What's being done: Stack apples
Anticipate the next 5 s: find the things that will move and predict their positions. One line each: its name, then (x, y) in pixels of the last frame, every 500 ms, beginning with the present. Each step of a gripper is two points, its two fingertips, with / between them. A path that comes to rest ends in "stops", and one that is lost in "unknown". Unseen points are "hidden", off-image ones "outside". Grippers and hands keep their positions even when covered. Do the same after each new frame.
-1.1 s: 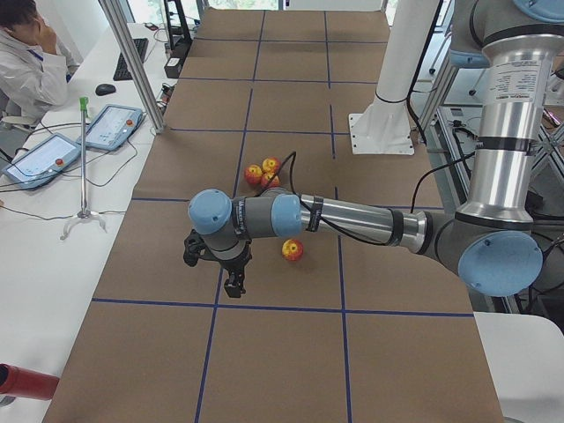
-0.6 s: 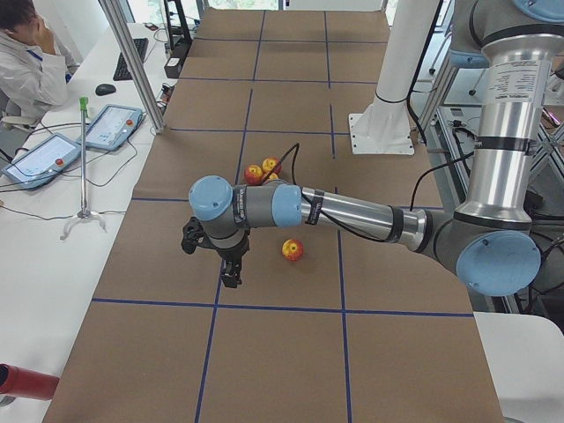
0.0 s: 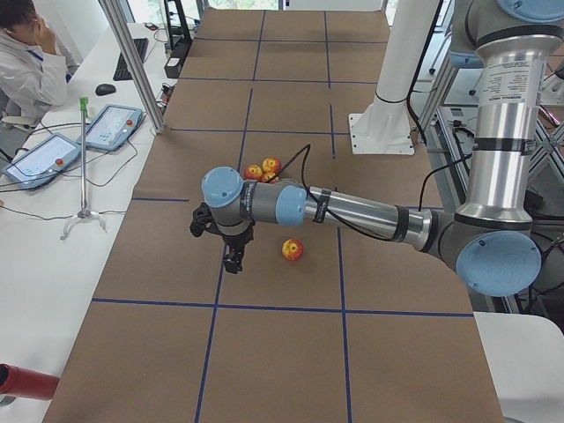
red and yellow apple: (293, 249) (293, 249) (293, 249) (293, 249) (286, 232) (276, 205) (267, 179) (265, 170) (265, 165) stops
robot gripper: (231, 273)/(234, 266) (259, 264)/(261, 255) (280, 259)/(281, 248) (286, 263)/(288, 250) (283, 246)/(284, 233) (274, 217)/(275, 204) (266, 189)/(267, 177) (265, 180)/(266, 169) (265, 174)/(266, 164) stops

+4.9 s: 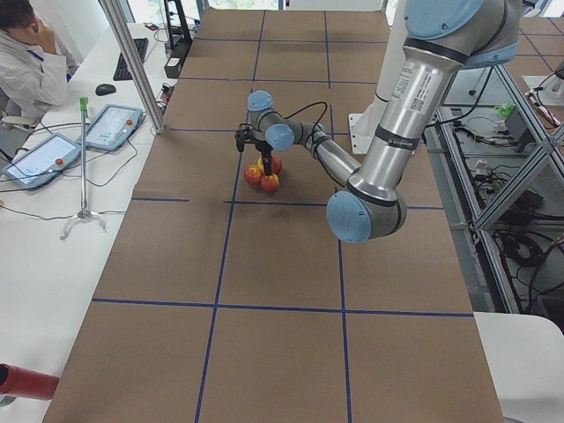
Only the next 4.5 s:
robot gripper: (268, 174)/(269, 164) (256, 169)/(258, 159) (242, 183)/(244, 174) (219, 243)/(223, 234) (225, 270)/(229, 262) (233, 295)/(237, 286) (238, 311)/(242, 302) stops

